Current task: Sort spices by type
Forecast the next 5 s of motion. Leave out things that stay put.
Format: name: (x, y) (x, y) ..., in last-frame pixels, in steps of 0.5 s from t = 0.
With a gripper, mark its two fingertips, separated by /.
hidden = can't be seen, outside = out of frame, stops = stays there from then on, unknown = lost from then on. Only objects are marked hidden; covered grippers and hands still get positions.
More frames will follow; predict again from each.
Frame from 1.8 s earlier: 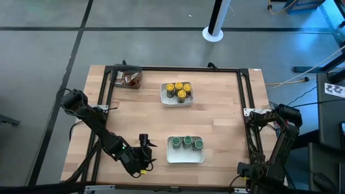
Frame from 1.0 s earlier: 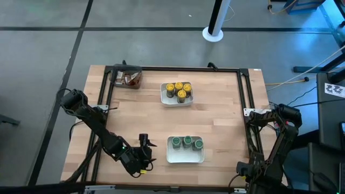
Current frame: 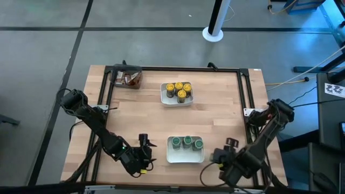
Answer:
robot's left gripper: (157, 147)/(157, 158) (157, 147)/(156, 159) (156, 147)/(156, 158) (156, 147)/(155, 158) (156, 147)/(156, 158) (156, 147)/(156, 158) (156, 147)/(156, 158) (156, 146)/(155, 158) (149, 140)/(148, 151) (145, 132)/(144, 133) (145, 114)/(145, 114)
robot's right gripper: (221, 163)/(223, 155) (201, 158)/(202, 149) (191, 160)/(191, 151) (198, 158)/(198, 149) (199, 158)/(198, 150) (199, 160)/(198, 151) (198, 162)/(198, 150) (198, 163)/(198, 150) (197, 150)/(198, 135) (207, 132)/(208, 125) (213, 119)/(213, 118)

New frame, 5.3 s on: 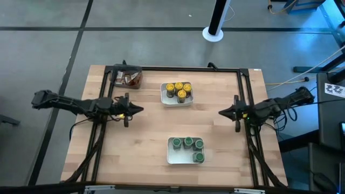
robot's left gripper: (144, 109)/(144, 109) (141, 111)/(141, 111) (141, 109)/(141, 109) (140, 105)/(140, 105) (137, 104)/(137, 104) stops
robot's right gripper: (218, 113)/(218, 113) (222, 117)/(222, 116) (219, 119)/(218, 118) (217, 112)/(217, 111) (217, 106)/(217, 106) (216, 113)/(216, 112) stops

